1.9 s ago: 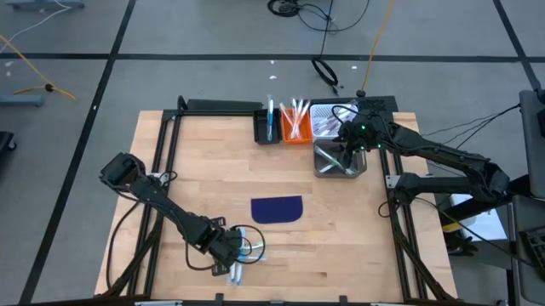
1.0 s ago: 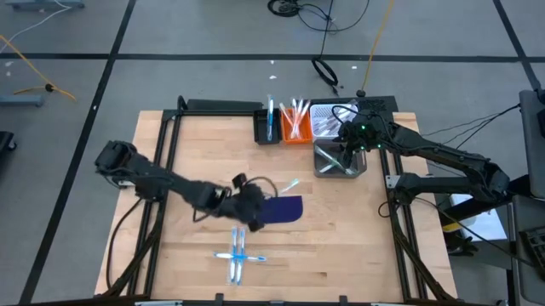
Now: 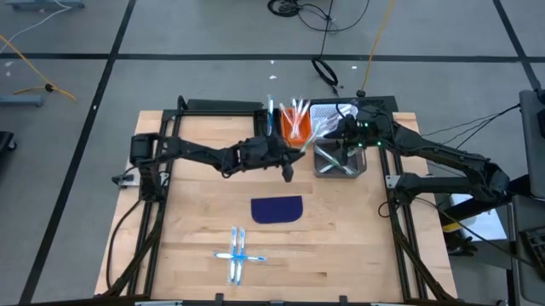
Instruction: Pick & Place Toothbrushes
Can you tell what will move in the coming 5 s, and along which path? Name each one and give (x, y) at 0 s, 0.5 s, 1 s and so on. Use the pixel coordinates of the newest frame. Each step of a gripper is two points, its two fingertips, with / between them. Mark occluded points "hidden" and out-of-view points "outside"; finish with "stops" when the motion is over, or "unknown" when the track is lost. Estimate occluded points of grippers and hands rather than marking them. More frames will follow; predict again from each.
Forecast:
green and white toothbrush: (310, 141) (313, 138) (317, 139) (318, 140) (318, 141) (321, 144) (332, 149) (339, 155) (340, 158) (337, 158) (333, 157)
robot's left gripper: (304, 153)/(304, 153) (310, 150)/(310, 151) (313, 151)/(313, 153) (313, 153)/(314, 155) (312, 152)/(313, 155) (302, 156)/(306, 164) (282, 173)/(285, 181) (266, 190)/(269, 199) (250, 202)/(252, 212) (247, 212)/(249, 222) (237, 224)/(239, 234)
robot's right gripper: (321, 144)/(324, 137) (317, 142)/(318, 135) (313, 142)/(313, 135) (313, 139)/(313, 138) (313, 141)/(313, 140) (317, 140)/(317, 139) (329, 140)/(329, 139) (342, 146)/(342, 145) (346, 151)/(346, 151) stops

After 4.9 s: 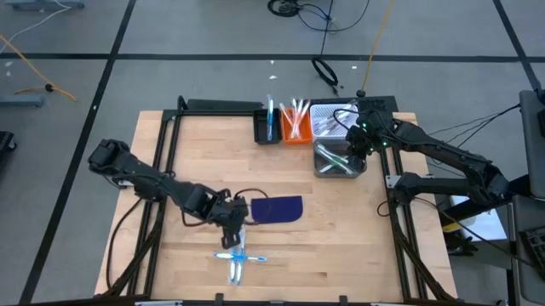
blue and white toothbrush: (240, 257) (240, 257) (240, 257) (243, 252) (245, 247) (264, 221) (289, 178) (299, 151) (303, 137) stops
robot's left gripper: (240, 218)/(242, 228) (231, 245)/(232, 255) (228, 251)/(230, 261) (226, 257)/(226, 259) (227, 258)/(227, 258) (250, 227)/(250, 228) (284, 184)/(284, 184) (300, 153)/(300, 154) (303, 146)/(303, 147) stops
robot's right gripper: (345, 153)/(347, 149) (344, 152)/(346, 148) (342, 150)/(344, 146) (342, 150)/(344, 146) (342, 150)/(344, 146) (342, 150)/(344, 146) (332, 151)/(333, 147) (320, 143)/(321, 138) (312, 142)/(312, 137) (307, 142)/(307, 133) (299, 138)/(299, 134)

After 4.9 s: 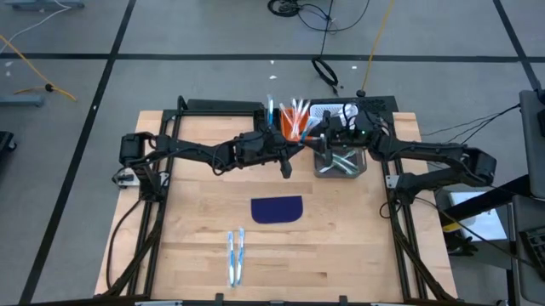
blue and white toothbrush: (303, 136) (301, 130) (299, 125) (290, 118) (277, 113) (272, 115) (273, 116) (273, 117) (272, 118) (269, 118) (267, 118)
robot's left gripper: (303, 145)/(304, 146) (302, 144)/(303, 146) (291, 148)/(292, 150) (287, 167)/(288, 170) (284, 169)/(285, 172) (283, 168)/(284, 171) (283, 168)/(284, 171) (283, 168)/(284, 171) (283, 166)/(284, 169) (280, 165)/(281, 168) (265, 174)/(266, 177)
robot's right gripper: (299, 140)/(299, 133) (299, 137)/(299, 136) (300, 130)/(300, 129) (288, 118)/(288, 117) (270, 110)/(270, 109) (270, 114)/(270, 113) (271, 116)/(272, 115) (270, 122)/(272, 120) (270, 117)/(273, 112) (269, 118)/(273, 112) (268, 128)/(271, 122)

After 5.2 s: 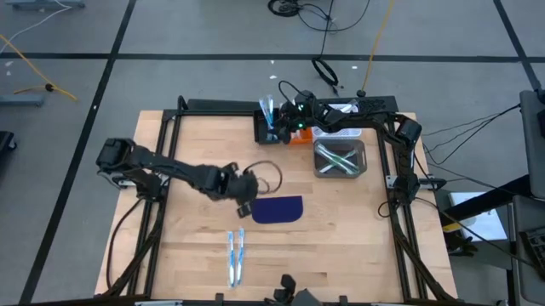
robot's left gripper: (251, 187)/(252, 190) (231, 219)/(233, 222) (224, 235)/(226, 237) (228, 237)/(230, 238) (230, 241)/(232, 243) (234, 240)/(236, 242) (233, 240)/(235, 241) (231, 241)/(232, 243) (233, 238)/(234, 240) (237, 238)/(239, 240) (239, 238)/(242, 241)
robot's right gripper: (268, 131)/(271, 125) (265, 150)/(266, 143) (263, 156)/(264, 149) stops

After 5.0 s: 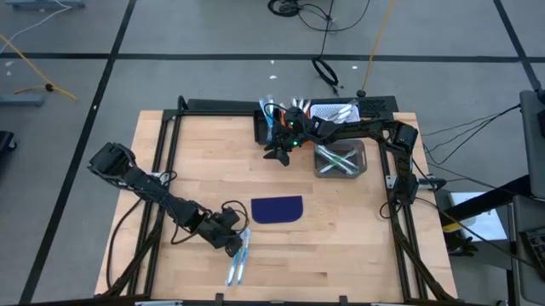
blue and white toothbrush: (236, 258) (233, 258) (225, 247) (216, 235) (229, 199) (240, 165) (241, 157) (245, 157) (249, 159) (252, 157) (259, 144)
robot's left gripper: (239, 238)/(242, 241) (234, 237)/(239, 243) (228, 231)/(233, 234) (229, 224)/(229, 224) (236, 185)/(236, 185) (245, 153)/(245, 153) (248, 146)/(248, 146) (251, 147)/(251, 147) (253, 149)/(253, 149) (251, 147)/(253, 149) (248, 154)/(253, 162)
robot's right gripper: (264, 157)/(264, 150) (264, 157)/(264, 150) (264, 157)/(265, 150) (264, 157)/(265, 150) (263, 159)/(264, 152) (250, 167)/(249, 159) (246, 168)/(244, 160) (246, 167)/(245, 158) (243, 159)/(243, 158) (244, 158)/(244, 157) (254, 131)/(254, 131)

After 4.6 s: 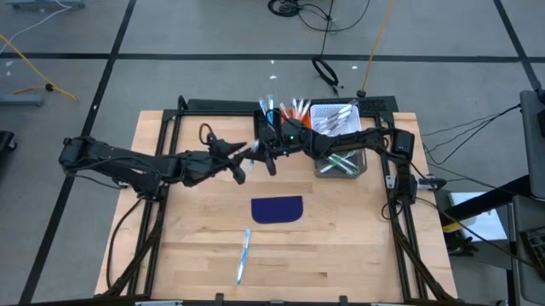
blue and white toothbrush: (253, 156) (260, 140) (268, 125) (271, 118) stops
robot's left gripper: (248, 144)/(252, 149) (248, 158)/(253, 166) (246, 163)/(251, 170) (248, 165)/(253, 173) (250, 165)/(255, 173) (250, 166)/(255, 173) (251, 167)/(256, 174) (251, 167)/(256, 174) (251, 167)/(256, 175) (252, 178)/(256, 185) (246, 211)/(250, 217)
robot's right gripper: (245, 156)/(245, 155) (257, 125)/(258, 125) (266, 113)/(267, 113) (266, 115)/(266, 115) (264, 114)/(264, 114) (262, 116)/(263, 116) (263, 114)/(264, 113) (262, 111)/(267, 107) (266, 102)/(271, 98) (259, 121)/(262, 116) (257, 161)/(256, 156)

